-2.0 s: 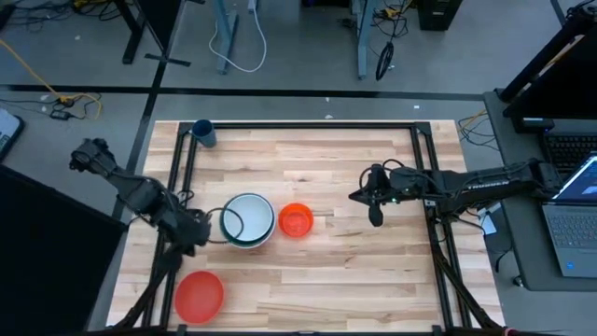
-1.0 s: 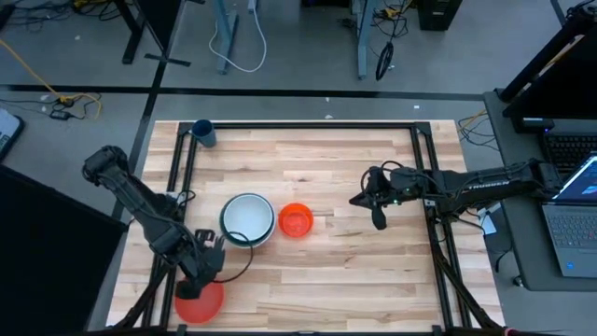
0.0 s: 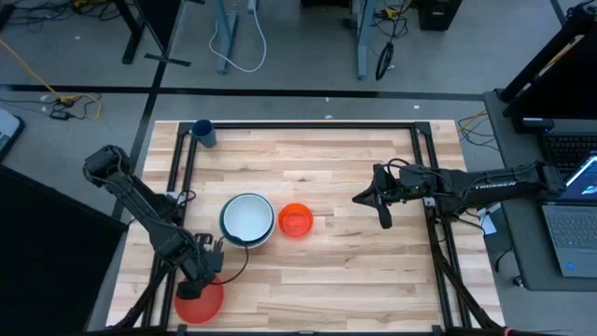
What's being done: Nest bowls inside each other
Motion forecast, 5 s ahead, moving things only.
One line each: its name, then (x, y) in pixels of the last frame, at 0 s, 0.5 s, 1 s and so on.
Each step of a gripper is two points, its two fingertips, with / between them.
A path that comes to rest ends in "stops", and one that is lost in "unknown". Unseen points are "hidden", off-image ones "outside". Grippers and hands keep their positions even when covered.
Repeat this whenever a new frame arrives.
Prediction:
red bowl: (199, 297) (202, 299) (222, 269) (236, 237) (239, 213) (242, 212) (245, 217) stops
robot's left gripper: (207, 272)/(206, 276) (209, 276)/(209, 276) (226, 252)/(226, 252) (235, 210)/(235, 210) (237, 188)/(237, 188) (243, 189)/(243, 189) (250, 195)/(250, 195) (252, 193)/(252, 198) (250, 183)/(250, 189) (251, 190)/(251, 195) (252, 190)/(252, 195)

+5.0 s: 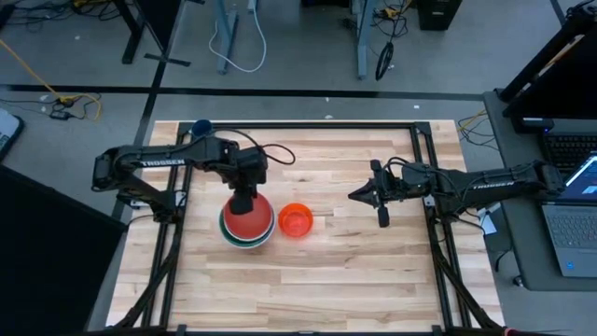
robot's left gripper: (252, 190)/(252, 195) (250, 186)/(250, 190) (248, 192)/(248, 192) (250, 194)/(250, 194) (252, 190)/(252, 190) (252, 185)/(252, 186) (252, 192)/(252, 192) (253, 183)/(253, 183) (237, 154)/(237, 154) (218, 155)/(218, 155) (213, 148)/(213, 148)
robot's right gripper: (348, 196)/(348, 196) (348, 196)/(348, 196) (348, 196)/(348, 196) (348, 195)/(348, 195) (348, 189)/(348, 189) (348, 189)/(348, 189) (348, 189)/(348, 189) (344, 194)/(344, 194) (318, 196)/(318, 194) (300, 202)/(301, 198) (309, 209)/(312, 203)

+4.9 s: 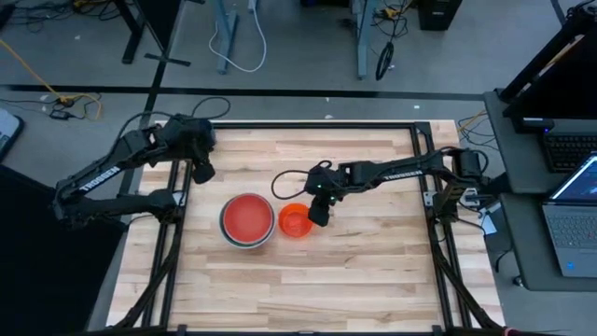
small orange bowl: (296, 220) (296, 220) (295, 221) (298, 222) (280, 204) (261, 203) (252, 214) (250, 216) stops
robot's left gripper: (213, 149)/(213, 149) (216, 146)/(216, 146) (217, 145)/(217, 145) (217, 145)/(217, 145) (215, 143)/(215, 143) (211, 138)/(211, 138) stops
robot's right gripper: (310, 209)/(312, 203) (308, 214)/(311, 208) (303, 217)/(305, 213) (301, 210)/(301, 210) (281, 189)/(281, 189) (262, 188)/(262, 188) (253, 201)/(253, 201) (249, 199)/(249, 199) (248, 202)/(248, 198) (246, 199)/(246, 194) (262, 182)/(262, 178)

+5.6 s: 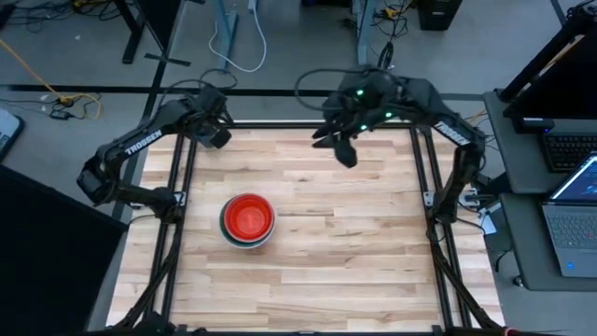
robot's left gripper: (209, 117)/(213, 122) (203, 111)/(211, 121) (203, 110)/(208, 118) (197, 110)/(203, 117) (198, 111)/(205, 116) (201, 117)/(208, 121) (207, 127)/(214, 130) (210, 132)/(217, 135) (214, 133)/(214, 133) (220, 135)/(220, 135) (221, 134)/(221, 134)
robot's right gripper: (315, 145)/(315, 138) (340, 142)/(340, 135) (327, 154)/(327, 149) (342, 166)/(343, 162) (350, 175)/(350, 170) stops

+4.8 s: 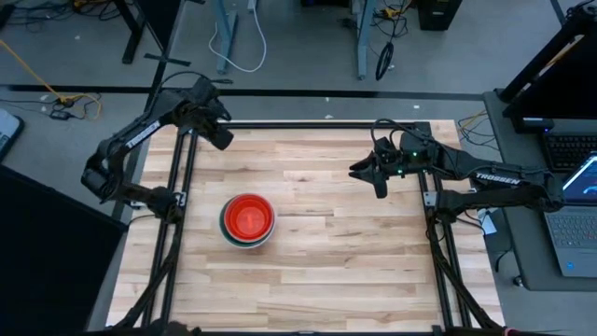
blue cup: hidden hidden (247, 133) (265, 149) (275, 171) (283, 194) (291, 205) (293, 202) (291, 202) (290, 207) (290, 210)
robot's left gripper: (219, 134)/(219, 134) (230, 139)/(230, 139) (246, 140)/(246, 140) (261, 152)/(261, 152) (270, 182)/(270, 182) (281, 203)/(281, 203) (291, 212)/(291, 212) (291, 210)/(291, 210) (287, 208)/(287, 208) (288, 213)/(288, 213) (292, 215)/(292, 215)
robot's right gripper: (349, 173)/(350, 168) (348, 171)/(349, 166) (345, 172)/(346, 167) (342, 170)/(343, 165) (342, 170)/(343, 165) (342, 170)/(343, 166) (342, 170)/(343, 166) (353, 170)/(353, 165) (367, 168)/(367, 165) stops

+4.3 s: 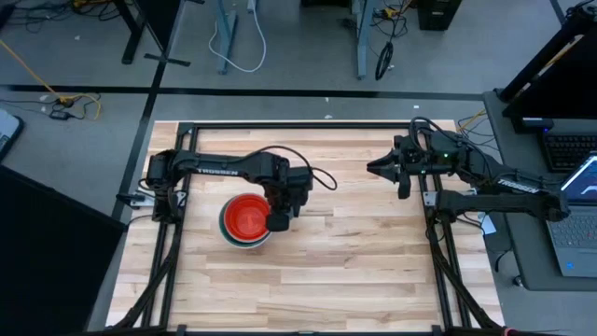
blue cup: (289, 205) (290, 209) (291, 212) (290, 217) (288, 222) stops
robot's left gripper: (286, 213)/(286, 213) (291, 213)/(291, 213) (294, 214)/(294, 214) (290, 216)/(290, 216) (290, 219)/(290, 219) (290, 222)/(290, 222) (290, 224)/(290, 224) (290, 222)/(290, 226) (289, 227)/(289, 231) (290, 226)/(291, 230) (298, 219)/(298, 223)

